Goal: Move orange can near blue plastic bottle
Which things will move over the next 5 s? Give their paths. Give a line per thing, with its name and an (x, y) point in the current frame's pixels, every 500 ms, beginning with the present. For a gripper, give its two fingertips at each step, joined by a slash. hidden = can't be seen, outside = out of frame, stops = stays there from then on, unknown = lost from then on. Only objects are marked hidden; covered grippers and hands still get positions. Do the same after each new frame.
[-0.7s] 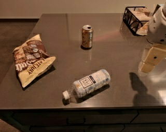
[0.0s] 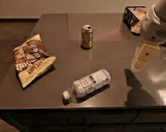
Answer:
orange can: (87, 37) (87, 37) (87, 37) (87, 37) (87, 37) (87, 37) (87, 37) (87, 39) (88, 43) (87, 53) (90, 56)
robot gripper: (135, 71)/(137, 53) (119, 62)/(122, 46) (106, 56)/(110, 42) (94, 50)/(100, 38) (82, 44)/(91, 34) (78, 41)/(86, 32) (78, 38)/(85, 31) (79, 39)/(84, 32) (80, 43)/(84, 35) (79, 53)/(84, 44) (82, 57)/(86, 47)

